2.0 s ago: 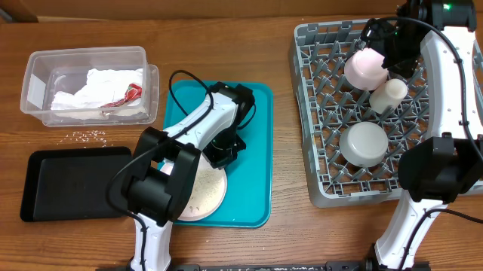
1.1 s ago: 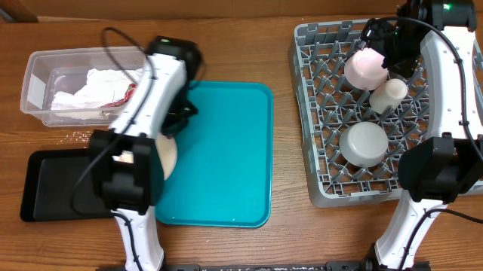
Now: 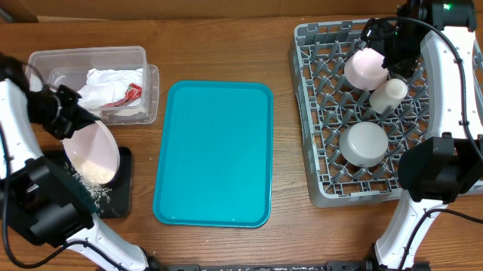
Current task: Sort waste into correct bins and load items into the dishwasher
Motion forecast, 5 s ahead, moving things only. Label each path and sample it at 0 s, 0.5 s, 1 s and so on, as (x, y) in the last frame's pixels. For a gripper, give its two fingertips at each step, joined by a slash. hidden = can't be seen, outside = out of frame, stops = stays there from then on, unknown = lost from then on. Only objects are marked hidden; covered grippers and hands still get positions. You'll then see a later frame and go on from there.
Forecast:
pale pink plate: (91, 151) (80, 154) (68, 156) (60, 159) (55, 165) (59, 166) (62, 161) (72, 154) (85, 146) (177, 123) (217, 133)
white rice: (92, 178) (87, 184) (82, 189) stops
robot's left gripper: (98, 119)/(98, 119) (79, 119)/(79, 119) (48, 130)/(48, 130) (37, 133)/(37, 133) (35, 140)/(35, 140) (41, 139)/(41, 139) (45, 139)/(45, 139) (51, 134)/(51, 134) (82, 118)/(82, 118) (196, 103)/(196, 103) (249, 127)/(250, 127)

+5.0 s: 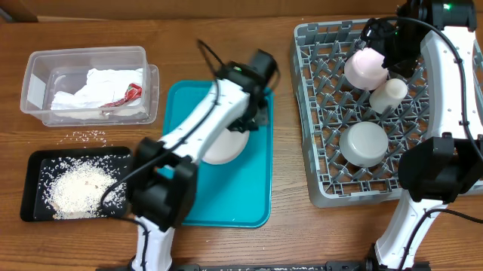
pale pink plate: (217, 133) (217, 145) (213, 141) (214, 142) (214, 142) (215, 142) (274, 83) (325, 44) (332, 47) (328, 49) (324, 49)
robot's left gripper: (249, 127)/(250, 127) (218, 127)/(243, 125) (123, 84)/(149, 68) (61, 107)/(93, 75) (55, 108)/(88, 76) (55, 108)/(88, 76) (54, 108)/(87, 76) (53, 105)/(86, 73) (50, 102)/(84, 71) stops
robot's right gripper: (356, 48)/(389, 67) (356, 48)/(389, 67) (345, 41)/(374, 62) (247, 94)/(280, 94) (233, 137)/(254, 135) (247, 146)/(247, 146) (301, 81)/(301, 81) (376, 45)/(376, 45) (341, 58)/(356, 59) (358, 30)/(388, 40) (392, 40)/(392, 40)

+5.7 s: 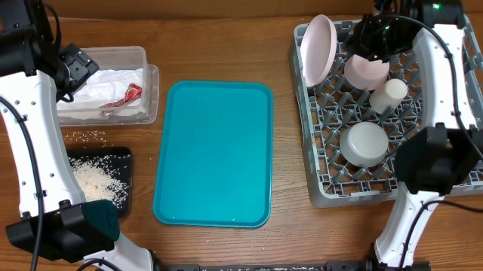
robot's right gripper: (344, 46)/(344, 46) (365, 69)/(365, 69) (298, 128)/(339, 128) (299, 130)/(340, 129) (340, 123)/(386, 118) (333, 140)/(372, 132) (328, 156)/(366, 143) (341, 153)/(381, 144) (345, 154)/(386, 150) stops

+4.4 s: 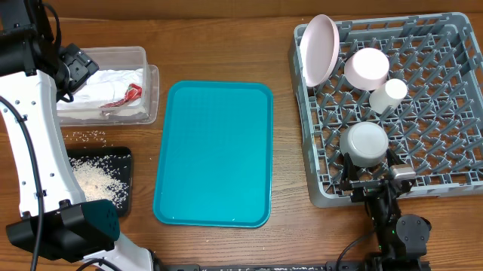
robot's left gripper: (50, 104)/(83, 72) (50, 104)/(83, 72) (53, 113)/(88, 83) (73, 120)/(110, 93) (100, 144)/(137, 125) (119, 185)/(153, 168) (126, 174)/(161, 164) (139, 164)/(177, 162) (136, 158)/(177, 160) stops

